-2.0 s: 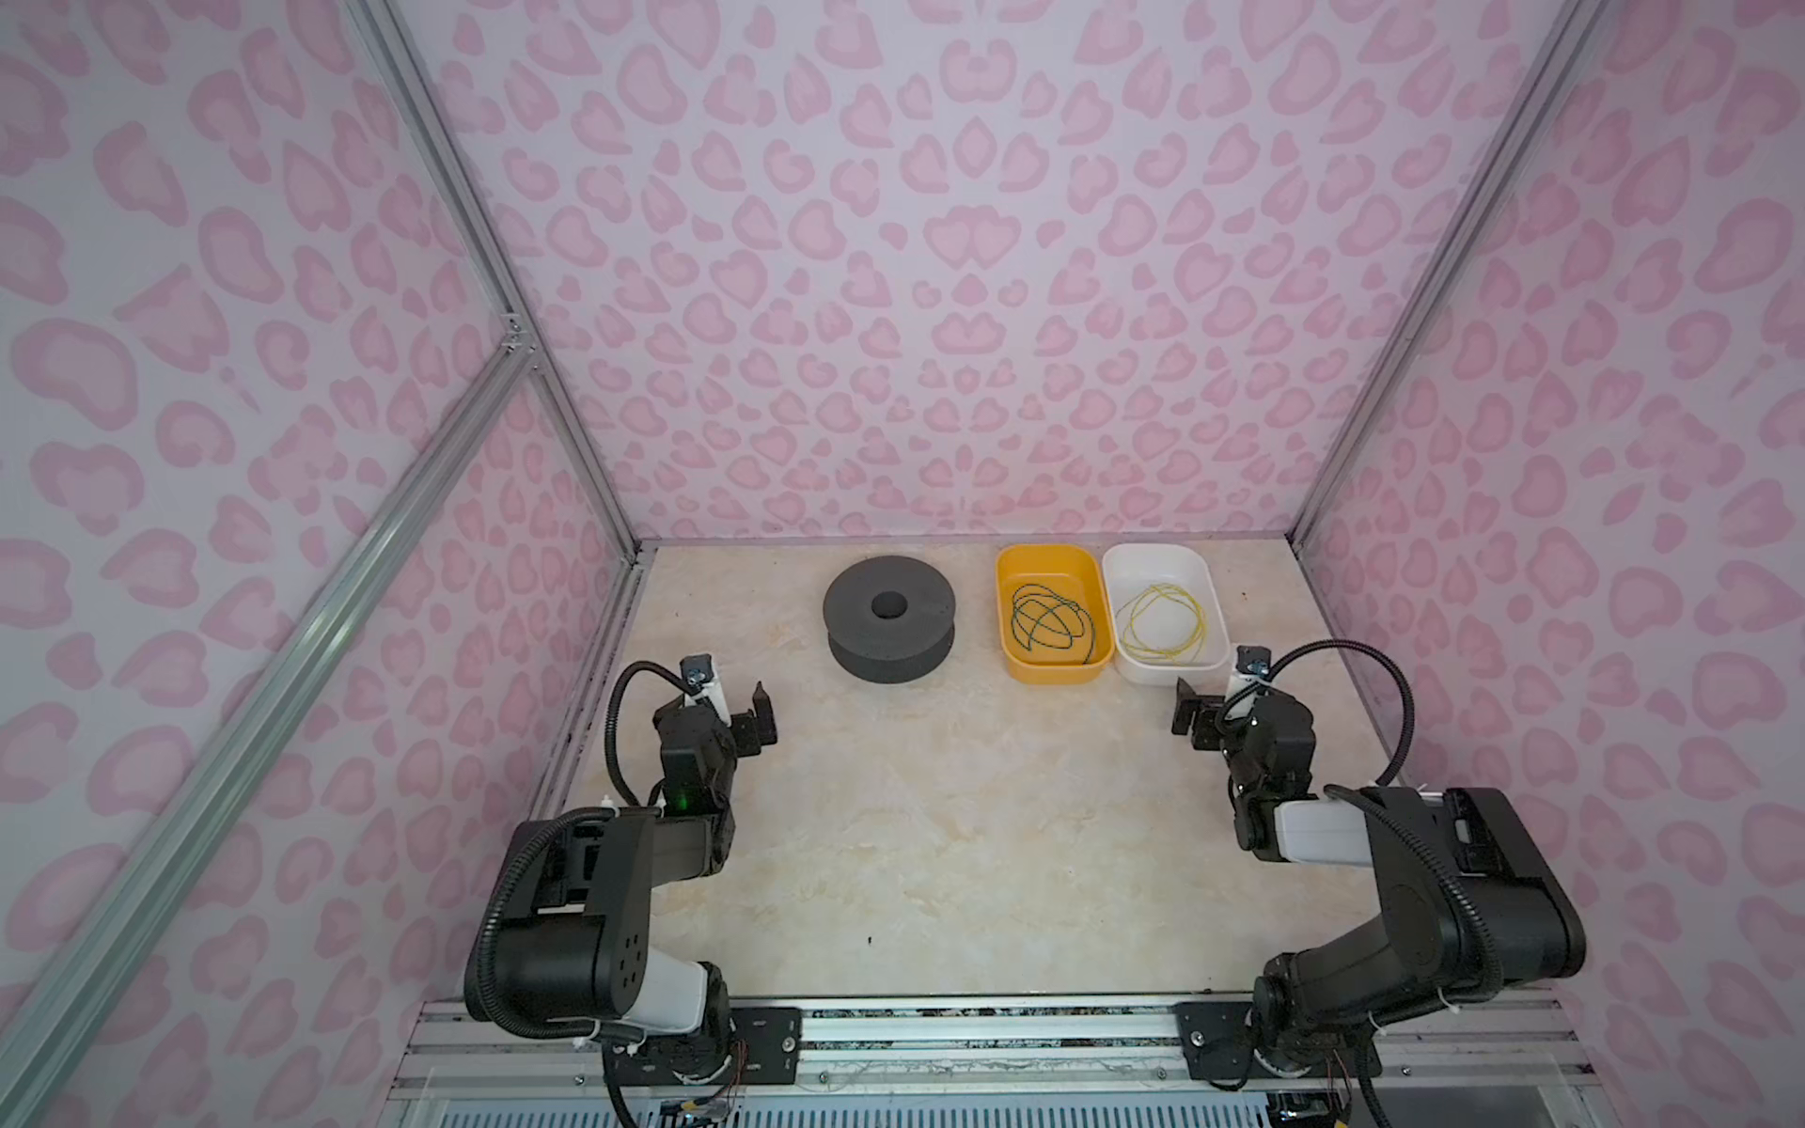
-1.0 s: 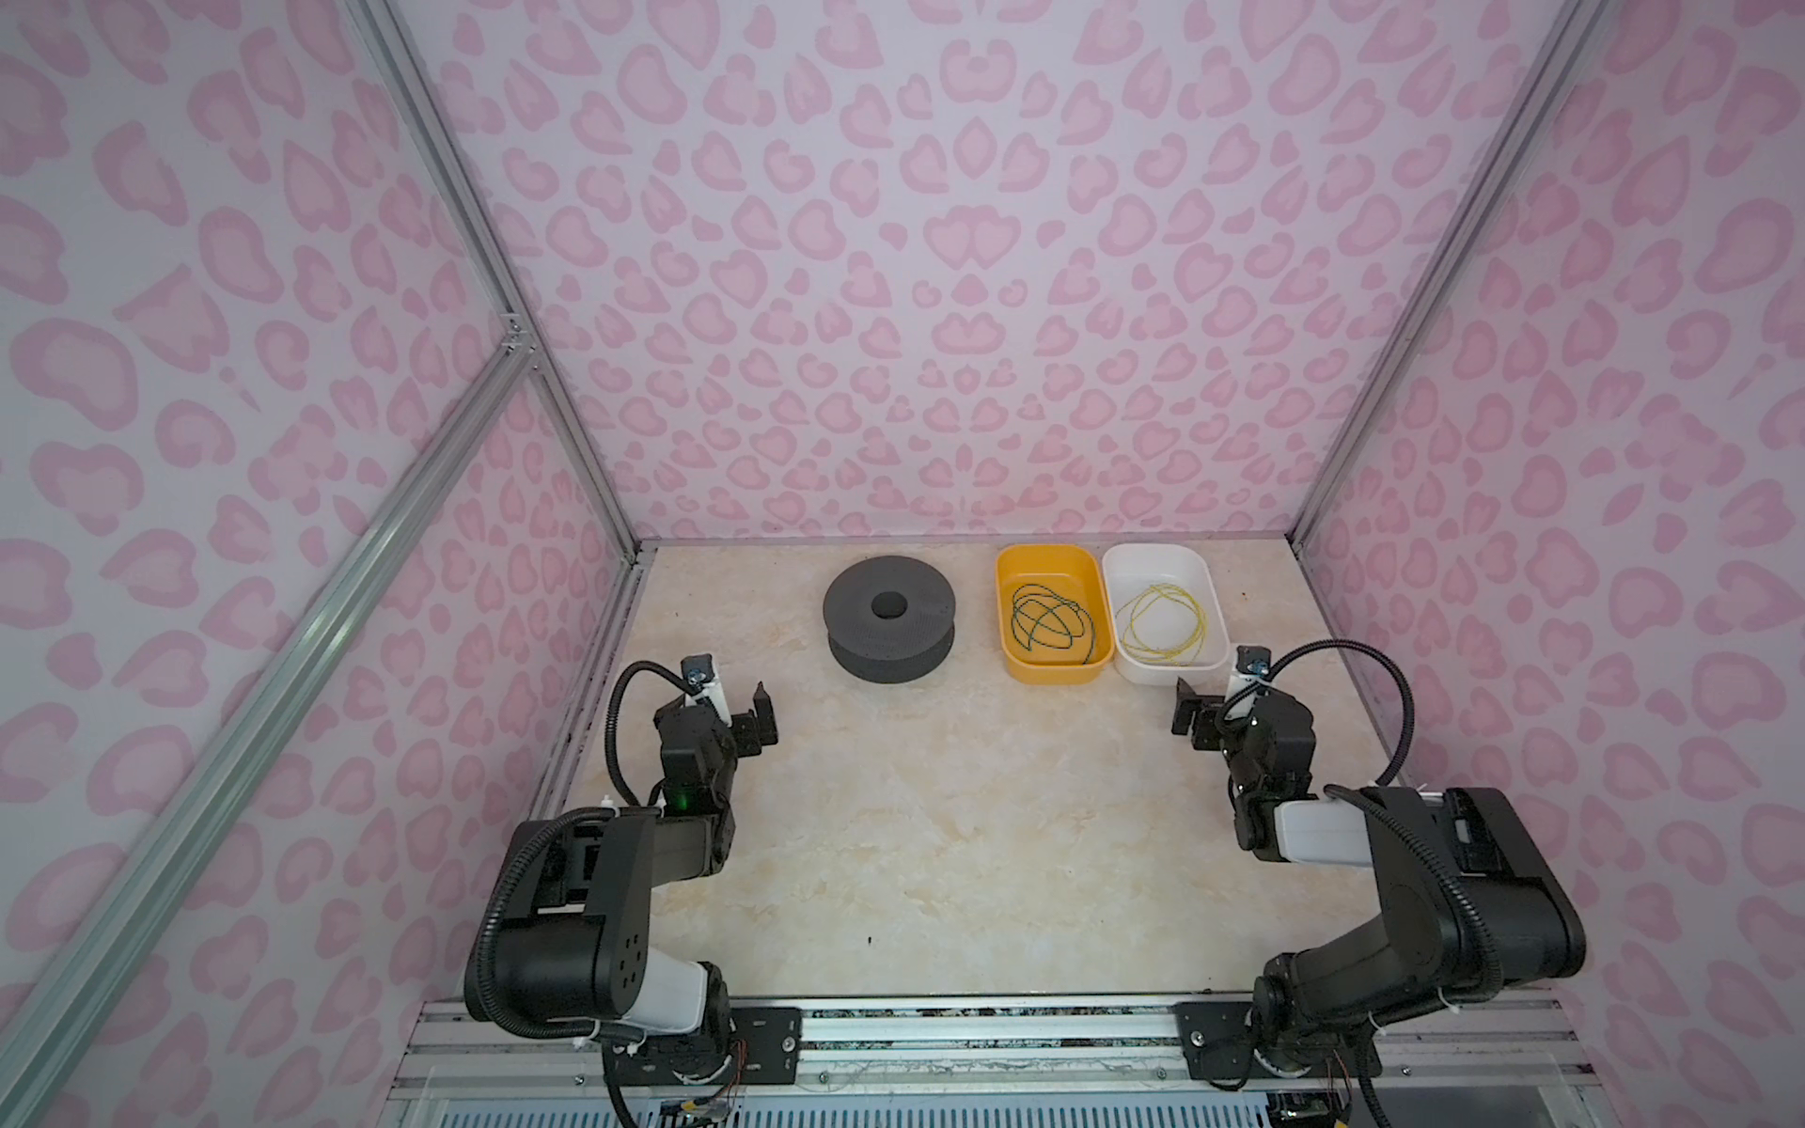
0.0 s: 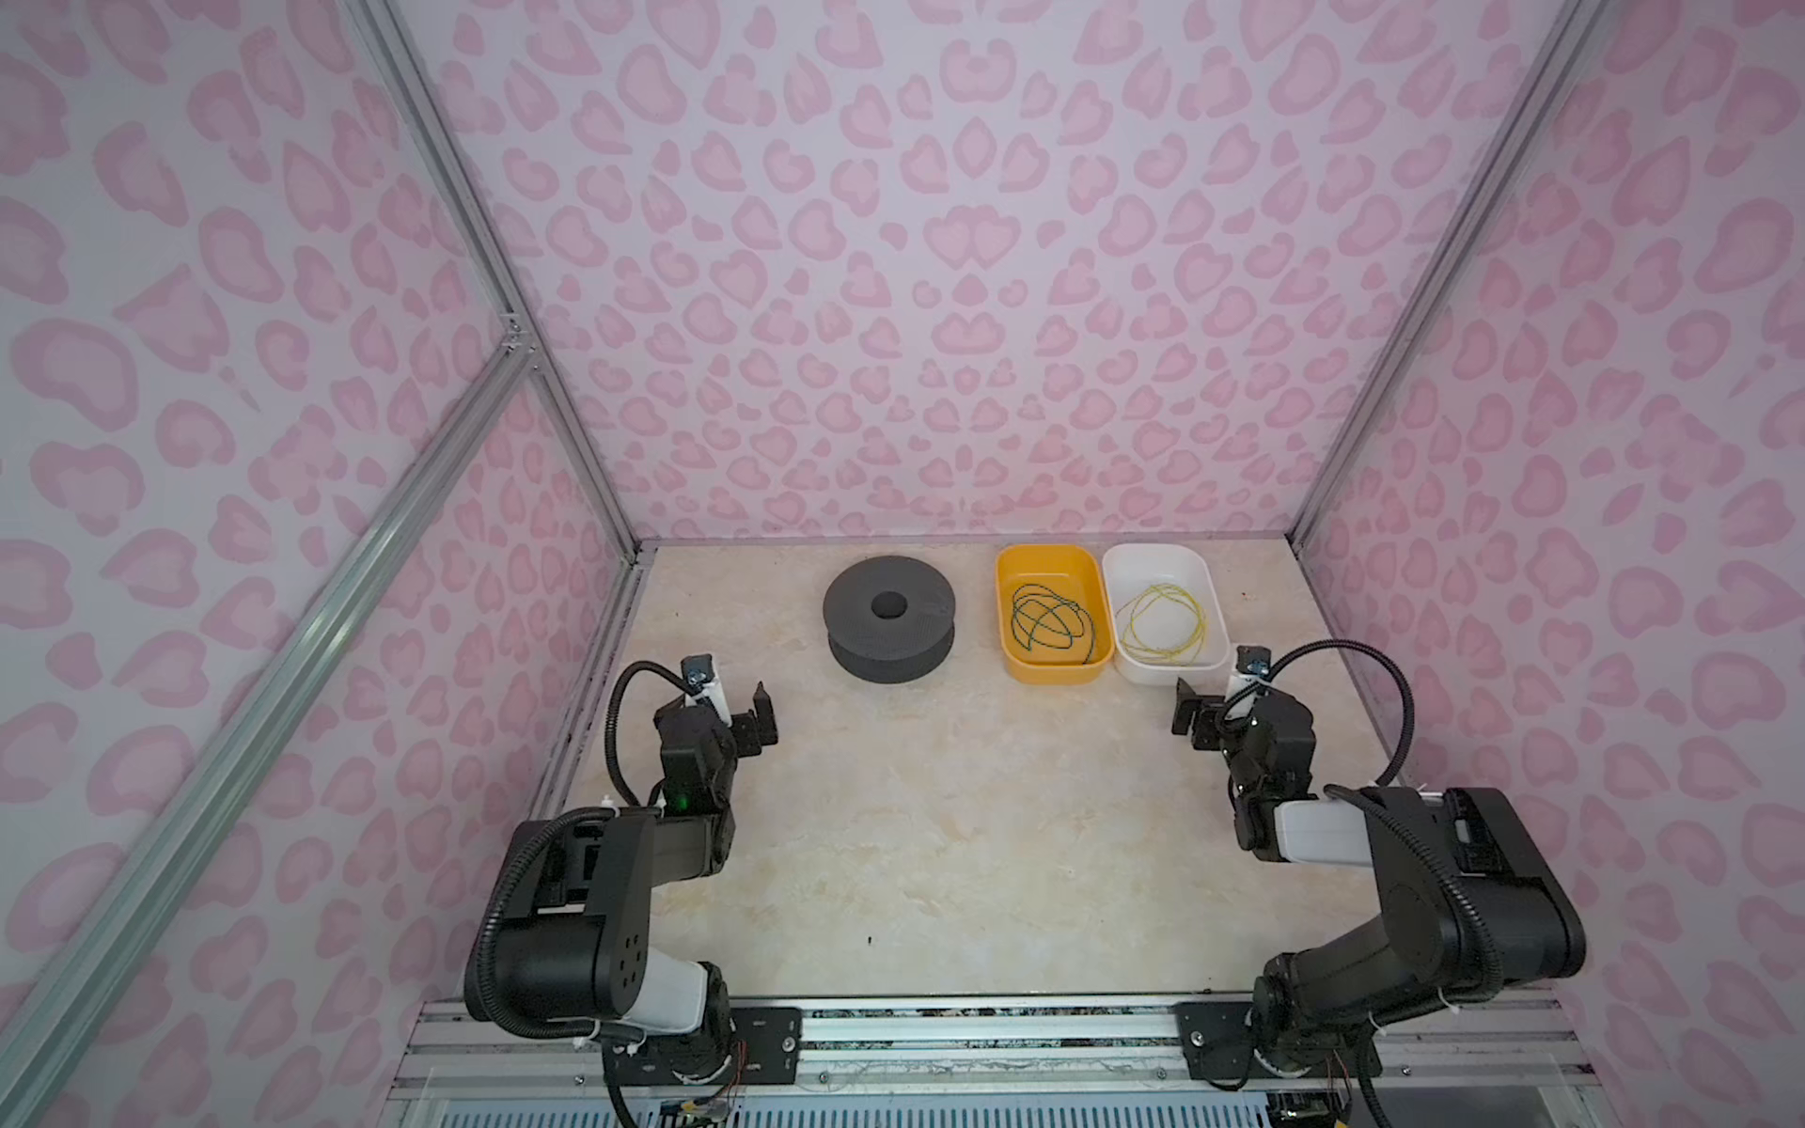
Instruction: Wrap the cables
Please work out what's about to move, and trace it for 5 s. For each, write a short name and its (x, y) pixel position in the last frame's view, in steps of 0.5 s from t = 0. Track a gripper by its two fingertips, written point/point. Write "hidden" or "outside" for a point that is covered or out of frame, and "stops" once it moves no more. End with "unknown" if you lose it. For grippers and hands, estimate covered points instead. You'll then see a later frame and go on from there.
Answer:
dark grey spool: (888, 618) (888, 618) (888, 618) (888, 618) (888, 618) (888, 618) (888, 618) (888, 618) (886, 622) (901, 675) (956, 743)
robot's left gripper: (691, 694)/(759, 686) (691, 694)/(759, 686) (666, 635)/(741, 624) (647, 680)/(700, 638) (761, 703)/(796, 668) (826, 674)/(834, 640) (838, 647)/(841, 619) (847, 627)/(849, 608) (849, 628)/(849, 626) (860, 676)/(860, 674) (914, 748)/(914, 747)
robot's right gripper: (1180, 683)/(1251, 686) (1180, 683)/(1251, 686) (1166, 593)/(1245, 592) (1179, 623)/(1232, 642) (1166, 665)/(1214, 687) (1154, 675)/(1199, 698) (1156, 677)/(1200, 700) (1153, 682)/(1194, 704) stops

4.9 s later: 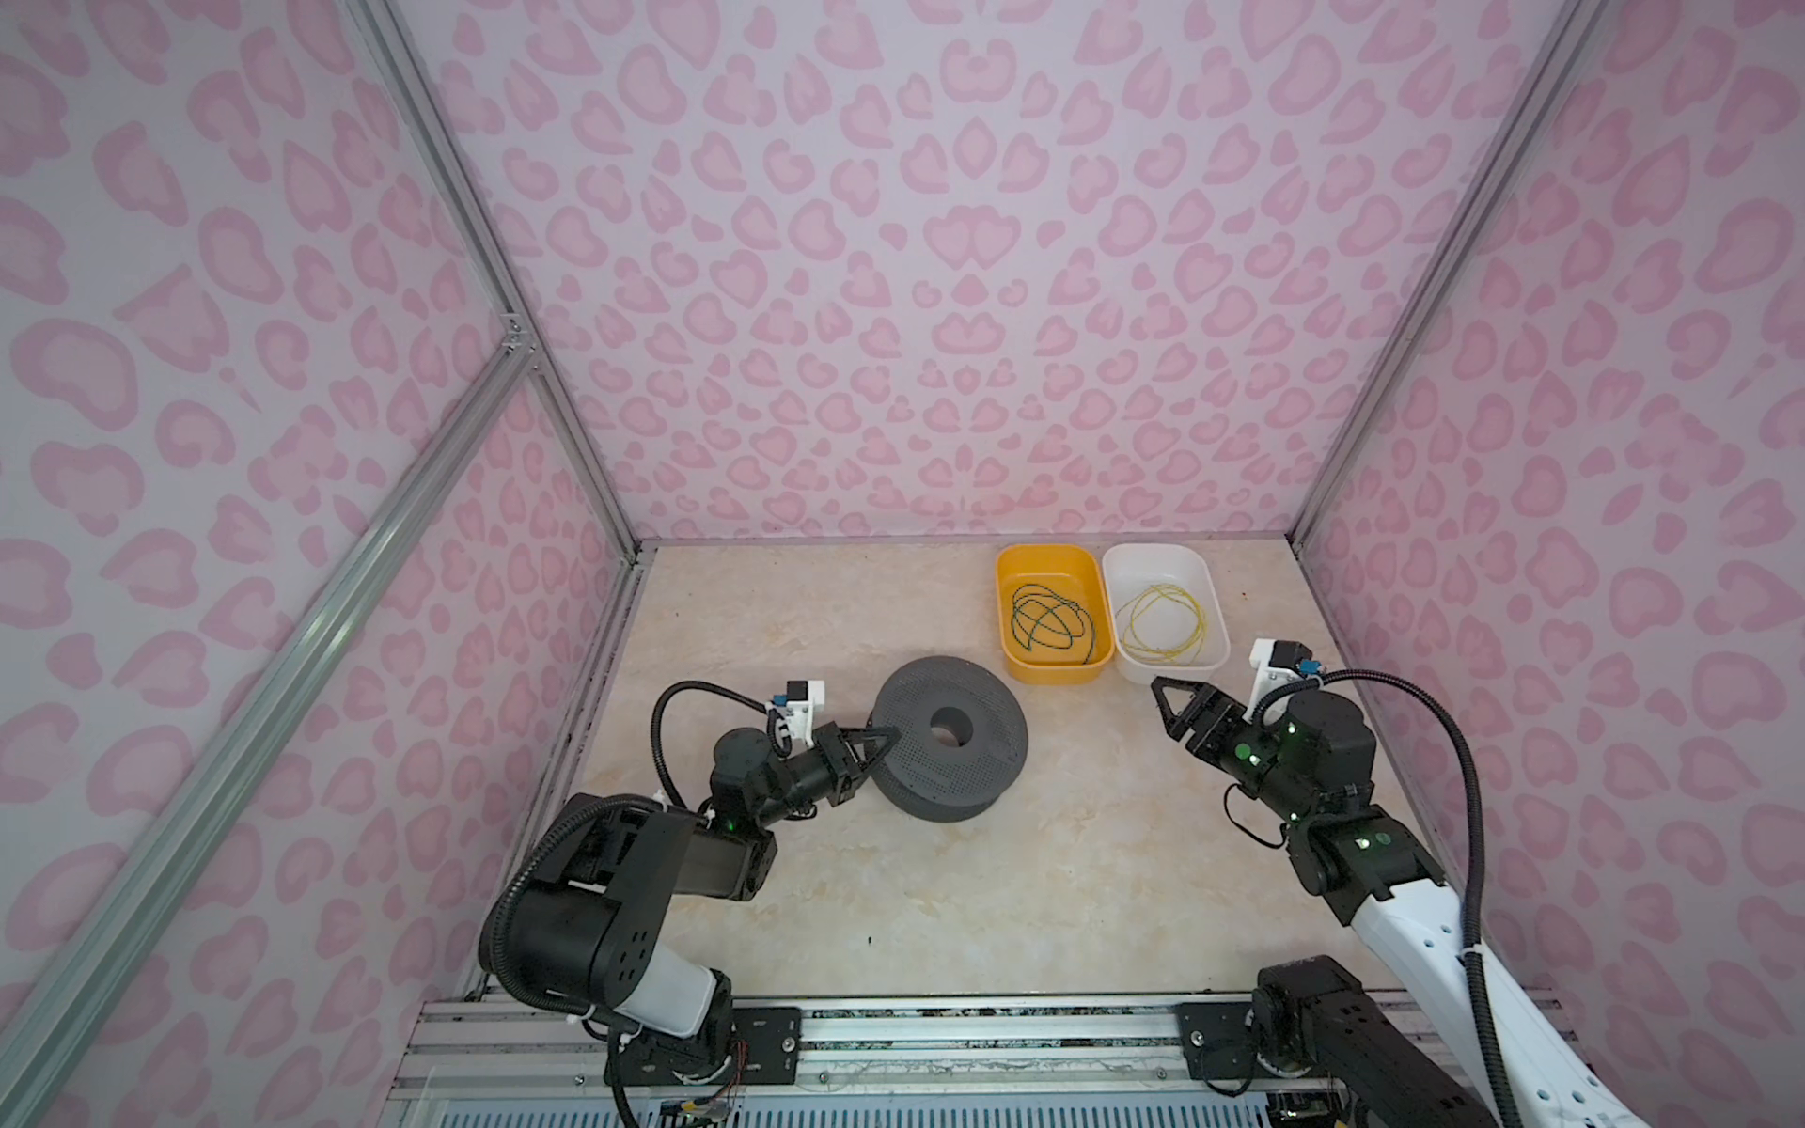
dark grey spool: (948, 736) (990, 773) stops
yellow cable: (1162, 623) (1162, 623) (1162, 623) (1162, 623) (1162, 623) (1162, 623) (1162, 623) (1162, 623) (1162, 619) (1157, 601) (1145, 566)
robot's left gripper: (897, 734)/(898, 733) (939, 769)/(940, 768) (929, 780)/(943, 758) (889, 755)/(925, 734) (776, 754)/(838, 729) (737, 789)/(799, 758) (728, 789)/(792, 754) (748, 772)/(815, 746) (753, 750)/(821, 726) (759, 743)/(828, 720) (771, 726)/(841, 705)
robot's right gripper: (1154, 683)/(1188, 703) (1148, 686)/(1179, 707) (1152, 692)/(1188, 714) (1158, 694)/(1197, 718) (1200, 688)/(1219, 703) (1156, 651)/(1187, 672) (1135, 619)/(1162, 633) (1145, 593)/(1163, 603) (1151, 596)/(1152, 597) (1158, 571)/(1159, 571) (1156, 525)/(1157, 526)

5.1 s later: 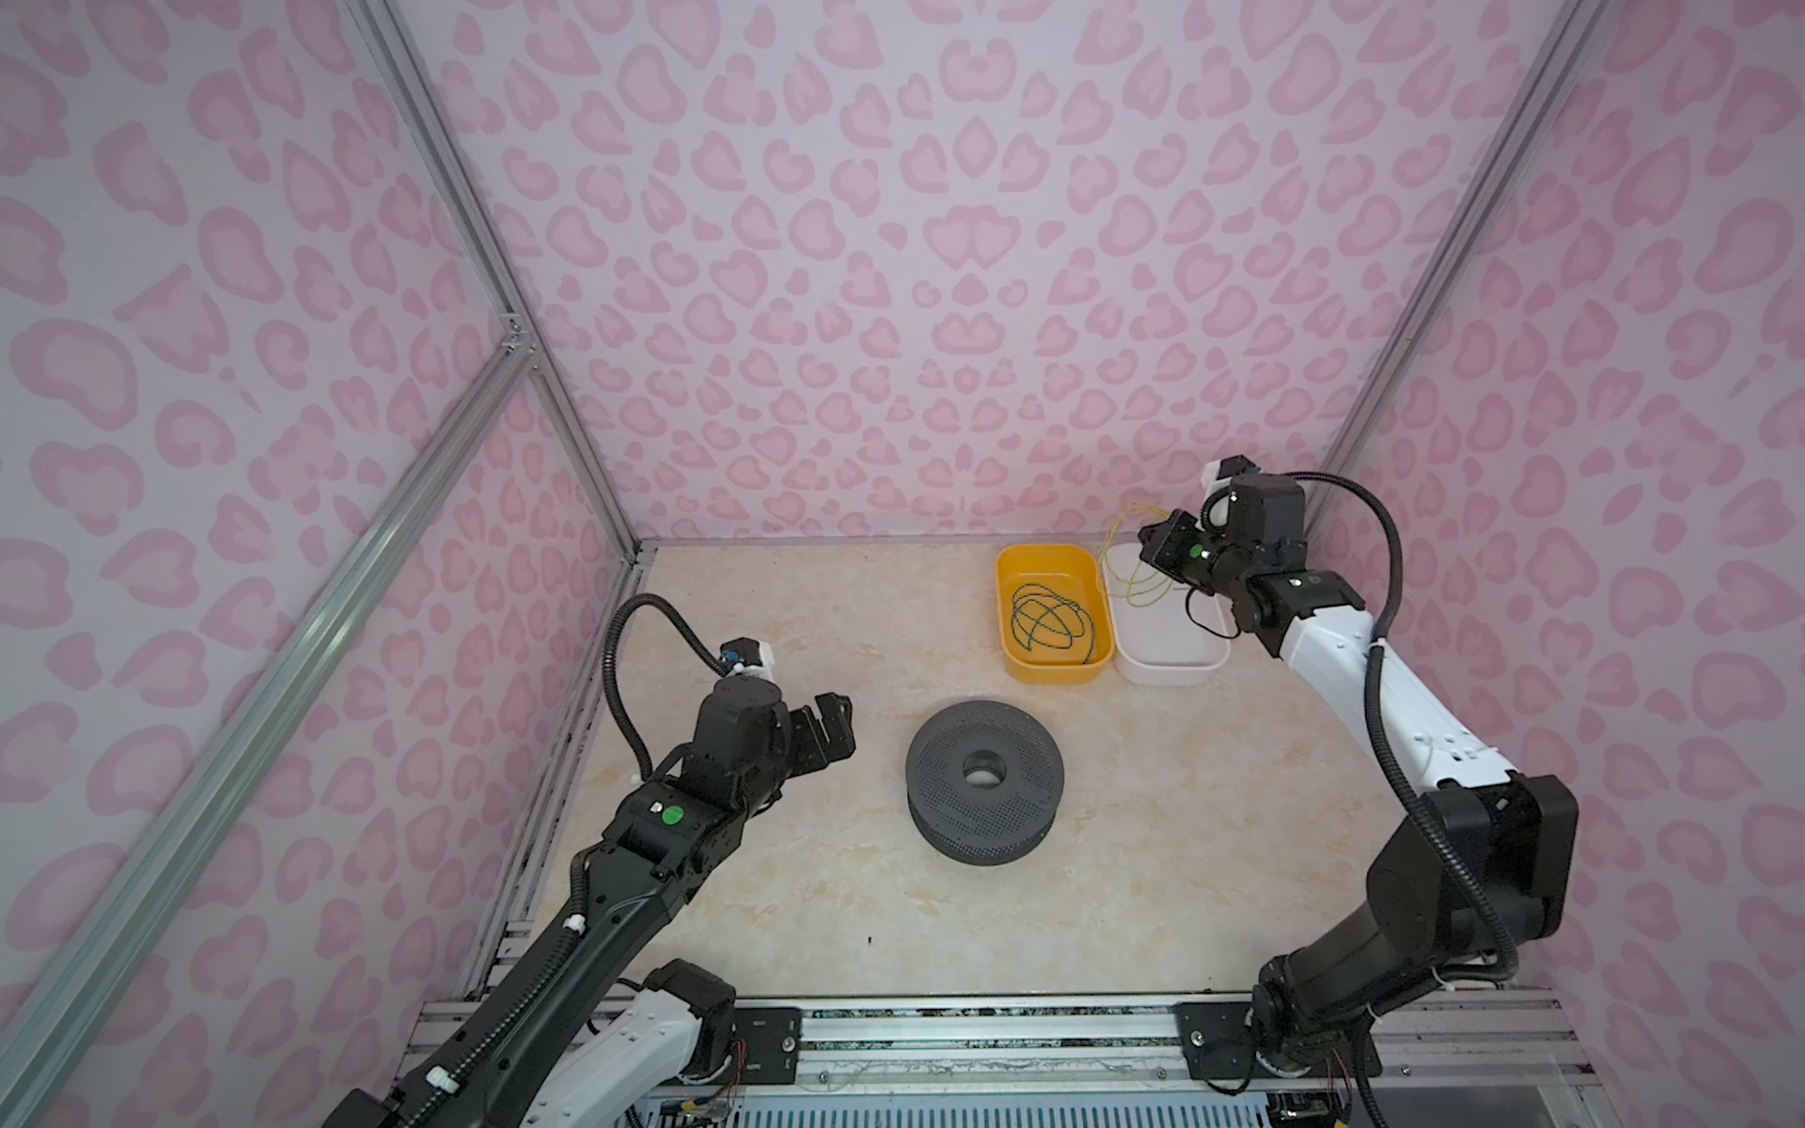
yellow cable: (1142, 558) (1021, 618) (962, 663) (951, 672) (941, 679) (934, 676) (921, 673) (896, 672) (880, 668) (882, 662) (901, 632)
robot's left gripper: (777, 722)/(847, 702) (829, 690)/(875, 666) (865, 668)/(901, 644) (871, 646)/(890, 634) (875, 642)/(876, 642) (849, 623)/(850, 623) (828, 595)/(829, 595) (842, 593)/(844, 593) stops
robot's right gripper: (1140, 533)/(1141, 534) (1030, 610)/(1031, 610) (974, 656)/(975, 656) (958, 674)/(958, 674) (958, 676)/(959, 676) (989, 682)/(990, 682) (998, 680)/(1008, 680) (957, 663)/(979, 659) (908, 629)/(928, 644) (885, 640)/(895, 656) (901, 630)/(902, 632)

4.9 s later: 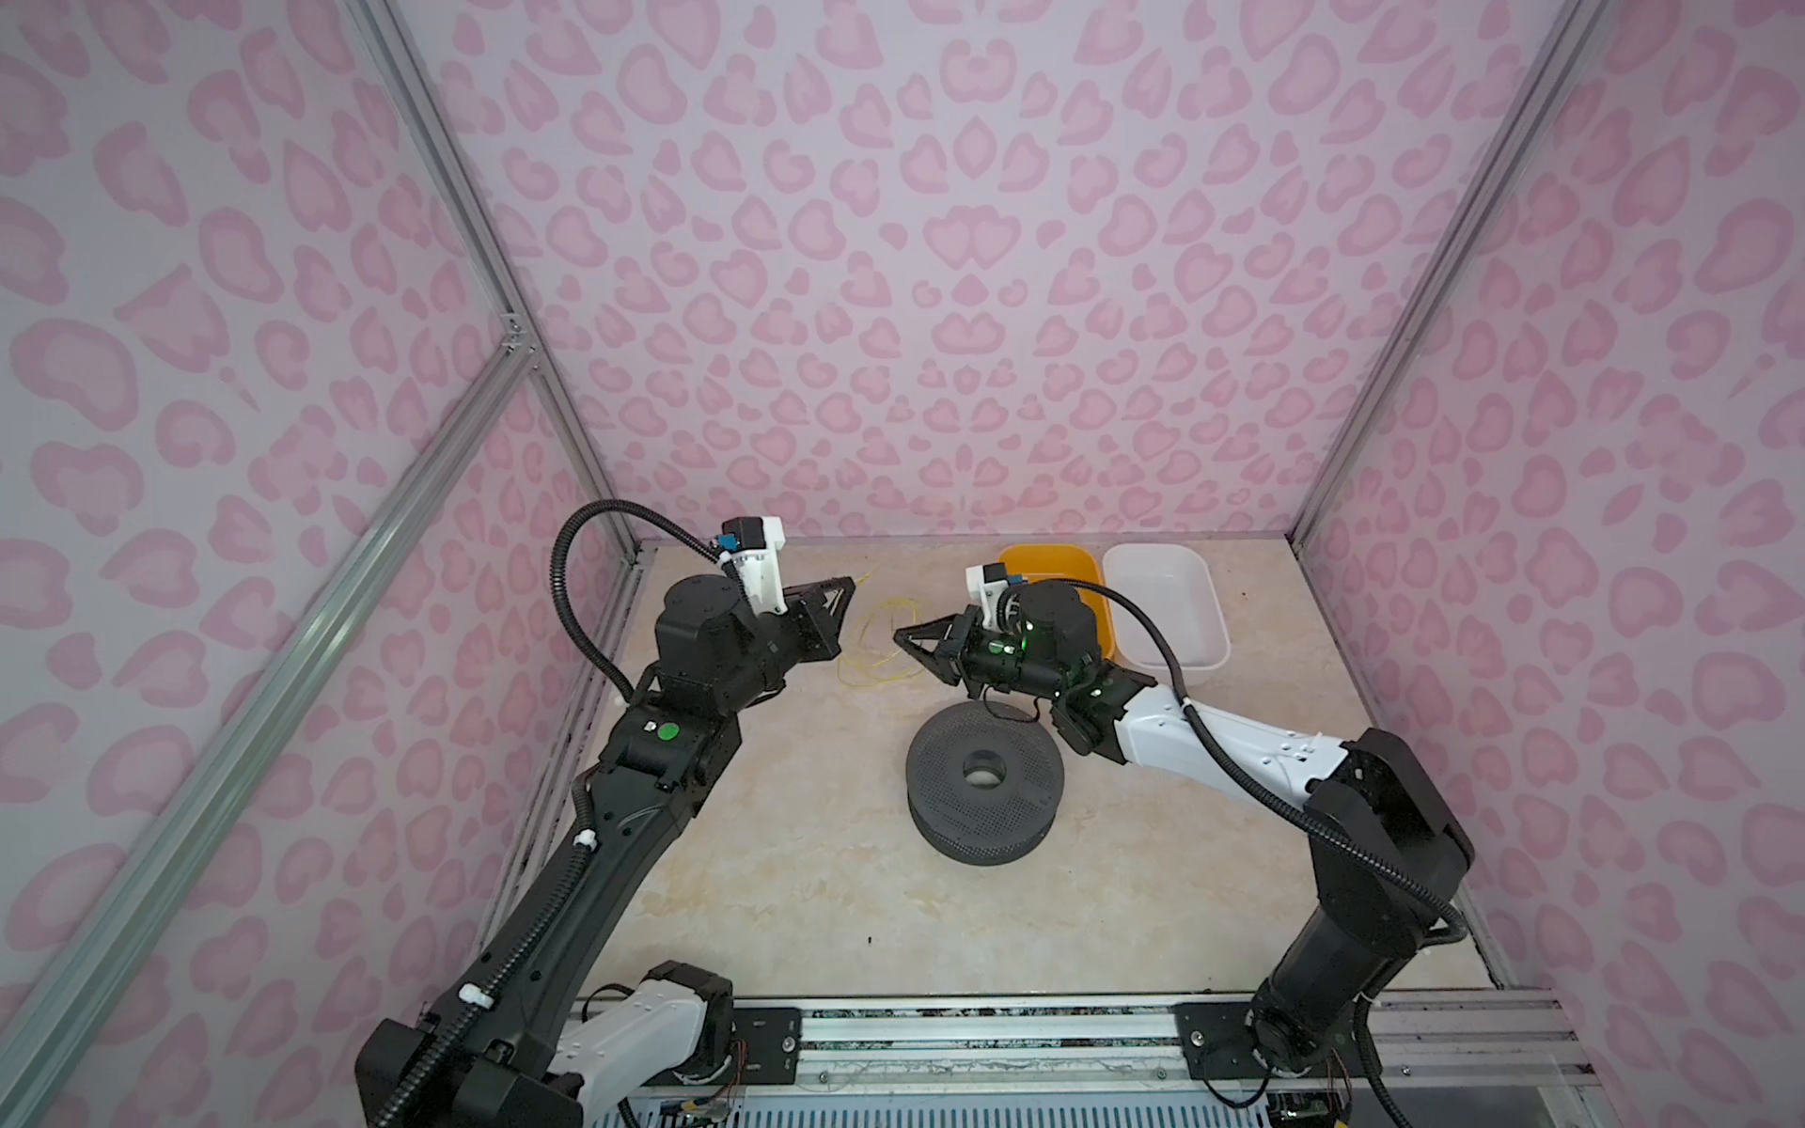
yellow cable: (888, 646) (951, 578) (1015, 551) (1066, 531) (1063, 538) (1060, 544) (1027, 595) (1027, 601) stops
robot's left gripper: (850, 582)/(851, 582) (840, 589)/(842, 589) (857, 649)/(858, 649) (879, 688)/(880, 688) (846, 690)/(868, 689) (797, 613)/(837, 614) (1004, 604)/(1038, 623) (1012, 607)/(1040, 624) (1024, 631)/(1026, 633) (1005, 620)/(1007, 621) (1007, 620)/(1009, 621)
robot's right gripper: (895, 636)/(896, 637) (988, 573)/(988, 574) (1098, 500)/(1099, 501) (1132, 490)/(1132, 490) (1143, 492)/(1144, 493) (1120, 526)/(1121, 527) (1039, 586)/(1040, 587) (1033, 593)/(1033, 593) (1026, 600)/(1027, 600) (1071, 577)/(1080, 585) (1053, 601)/(1064, 607)

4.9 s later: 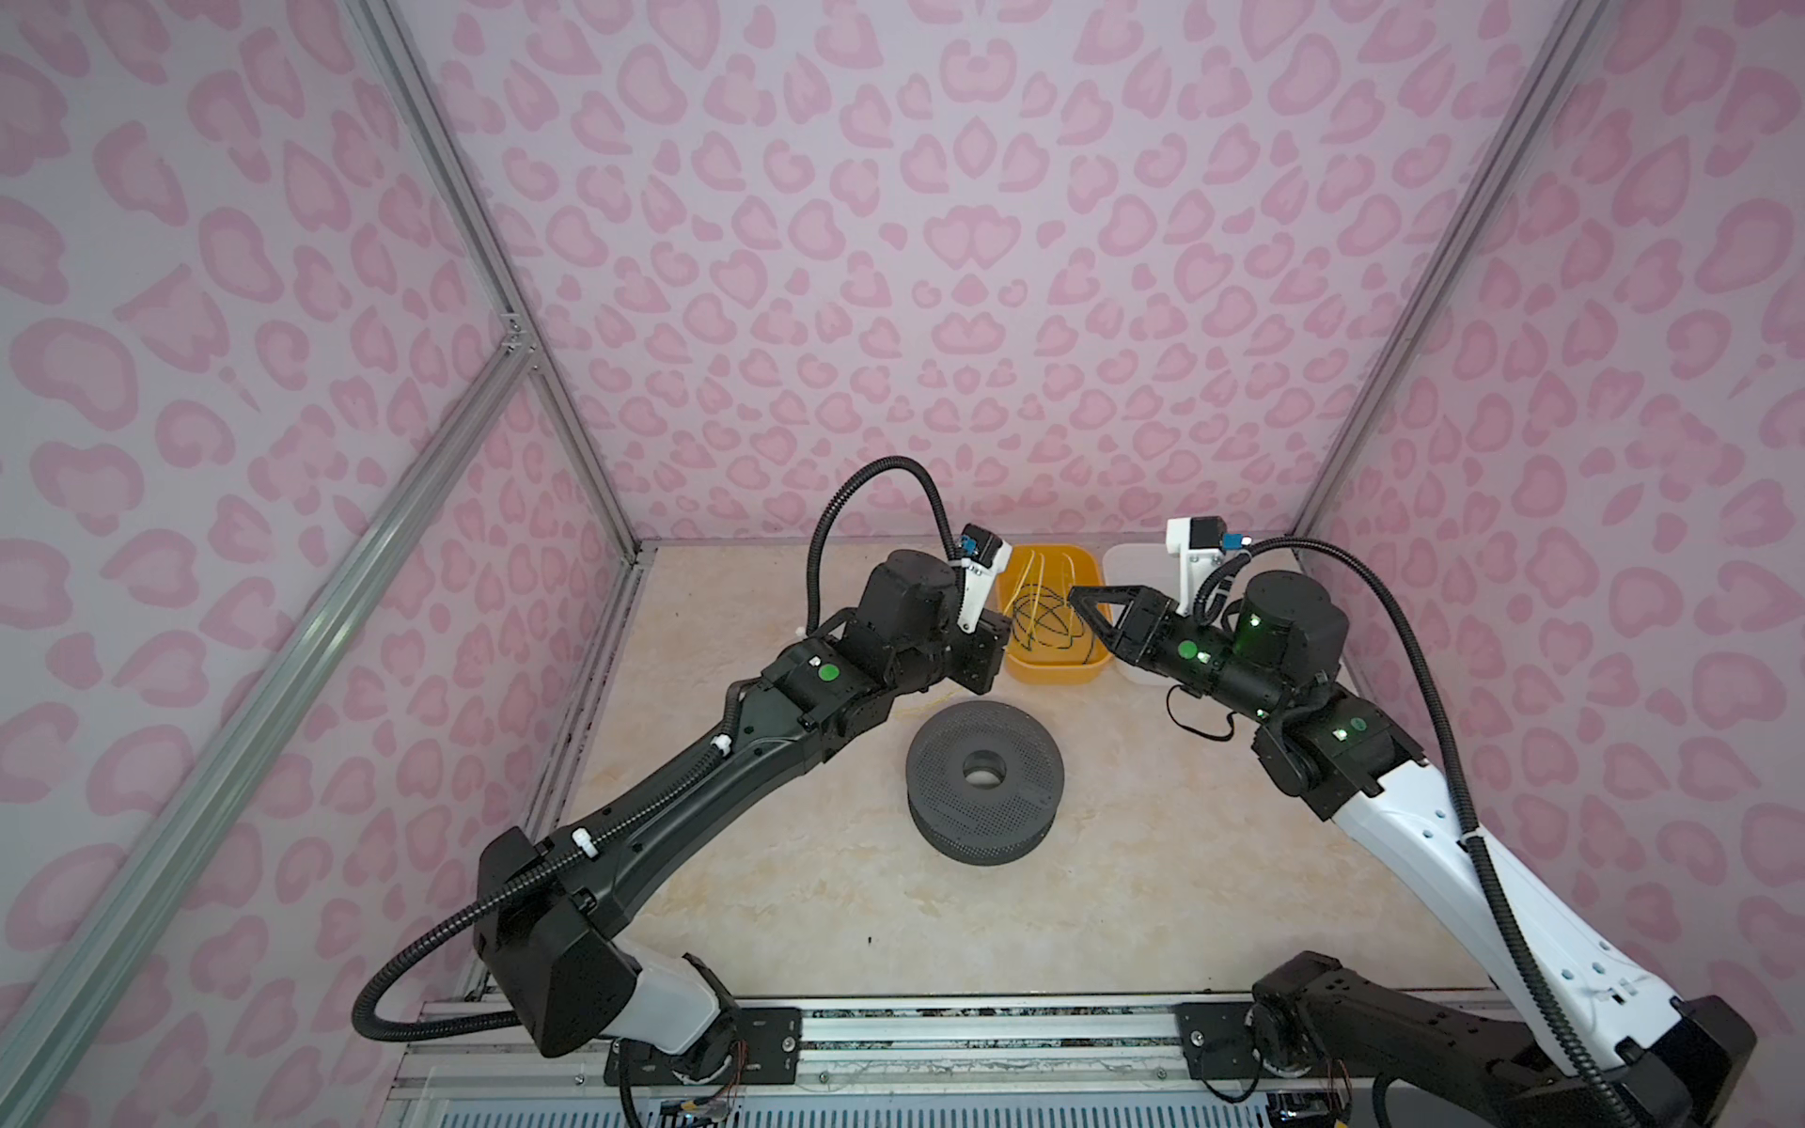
yellow cable: (1015, 606) (1012, 606) (1015, 603) (1060, 582) (1101, 562) (1133, 549) (1135, 551) (1127, 551) (1077, 566) (1032, 607) (1005, 643)
robot's left gripper: (1006, 620)/(1008, 621) (1009, 621)/(1011, 622) (1009, 619)/(1012, 620) (986, 632)/(988, 633) (961, 660)/(963, 661) (941, 692)/(943, 693) (942, 689)/(943, 690) (923, 686)/(929, 691) (864, 627)/(917, 668) (1008, 580)/(1048, 618) (1054, 590)/(1082, 621)
robot's right gripper: (1070, 594)/(1081, 599) (1029, 602)/(1039, 607) (1048, 596)/(1049, 596) (1149, 563)/(1150, 564) (1201, 532)/(1201, 533) (1261, 481)/(1260, 482) (1261, 475)/(1261, 476) (1243, 485)/(1243, 486) (1185, 502)/(1185, 502) (1105, 543)/(1105, 544) (1092, 565)/(1093, 565)

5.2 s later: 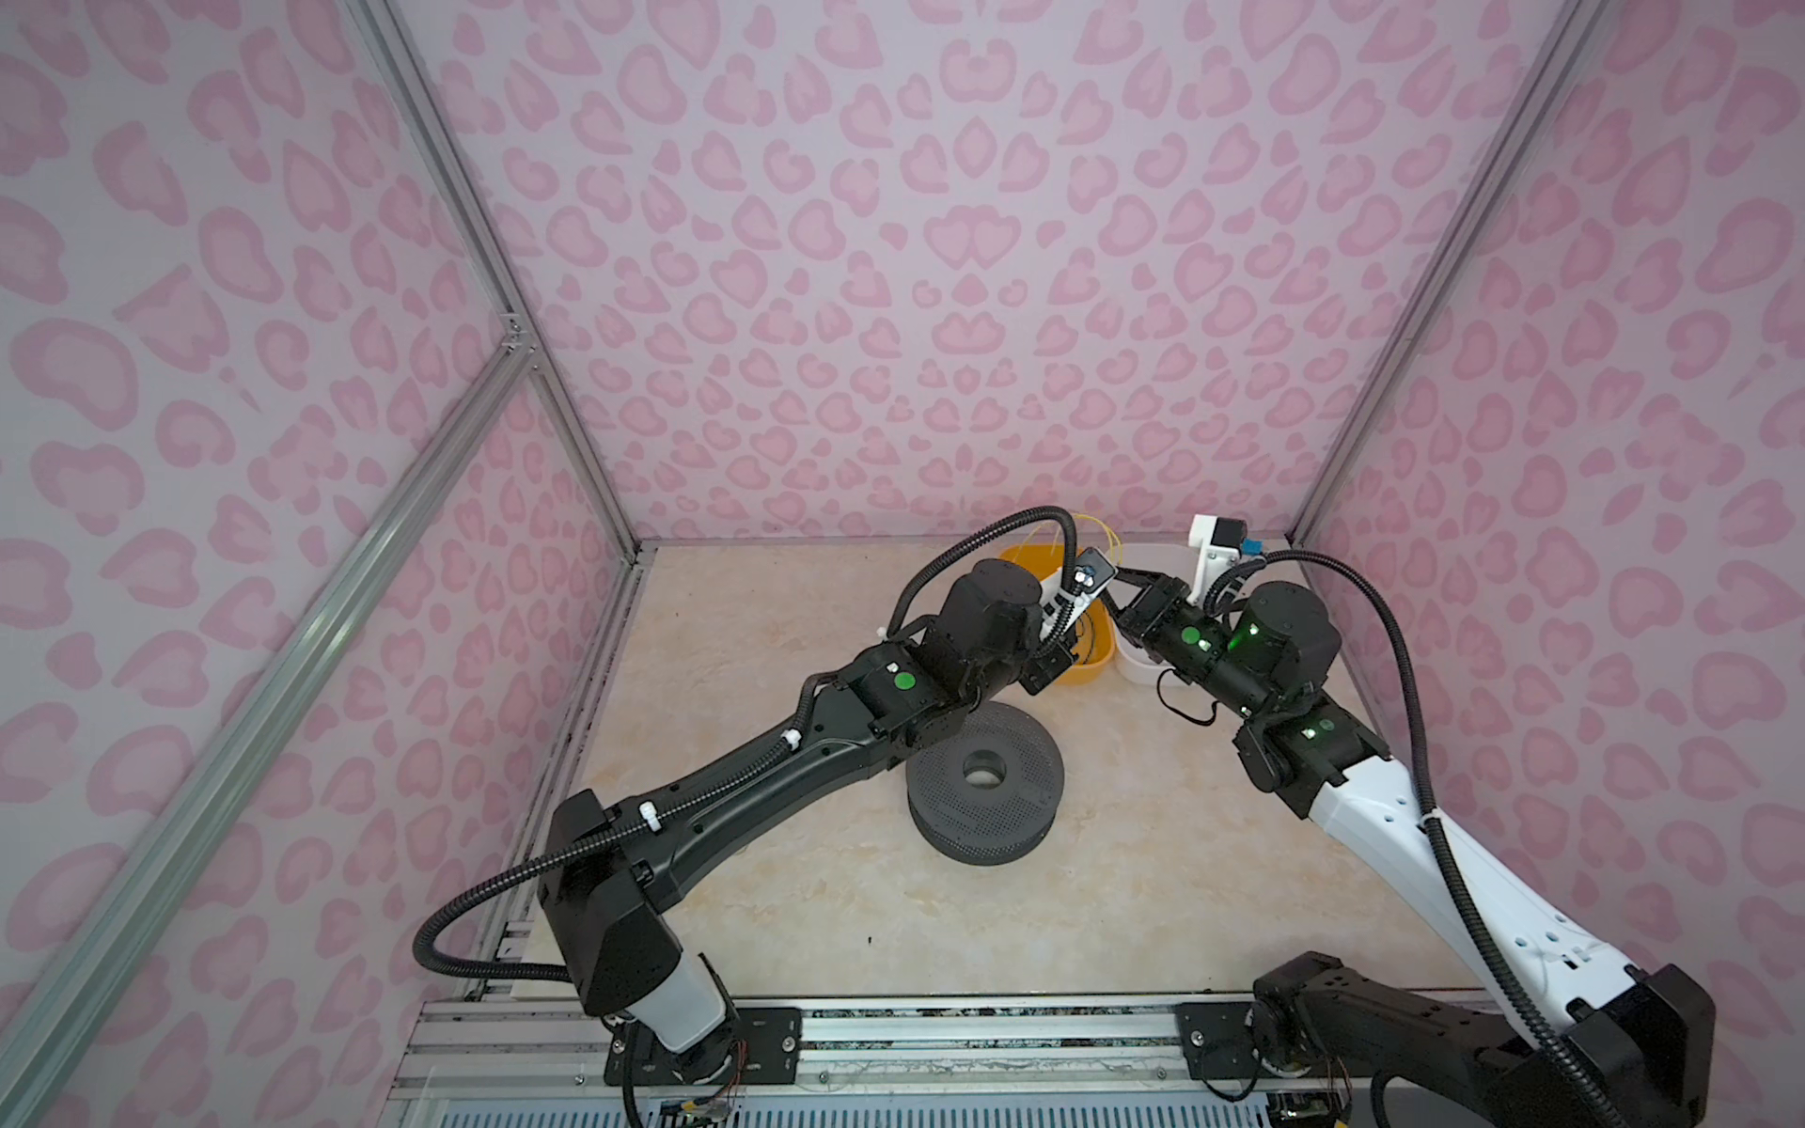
yellow cable: (996, 654) (963, 683) (925, 705) (925, 711) (925, 713) (925, 691) (973, 606) (1010, 606) (1031, 613) (1058, 597) (1086, 578)
robot's left gripper: (1061, 595)/(1073, 609) (1066, 608)/(1068, 610) (1020, 619)/(1022, 621) (1022, 622)/(1024, 623) (1035, 626)/(1037, 628) (987, 617)/(989, 619) (964, 627)/(967, 629) (942, 663)/(944, 665) (953, 678)/(955, 679) (968, 646)/(969, 648) (981, 624)/(983, 626)
robot's right gripper: (1088, 570)/(1089, 571) (1079, 576)/(1081, 579) (1118, 572)/(1133, 584) (1092, 626)/(1116, 634) (1055, 618)/(1073, 622) (1066, 591)/(1067, 591) (1187, 492)/(1188, 493) (1266, 455)/(1266, 456) (1278, 466)/(1278, 467) (1308, 468)/(1307, 469) (1328, 463)/(1328, 464)

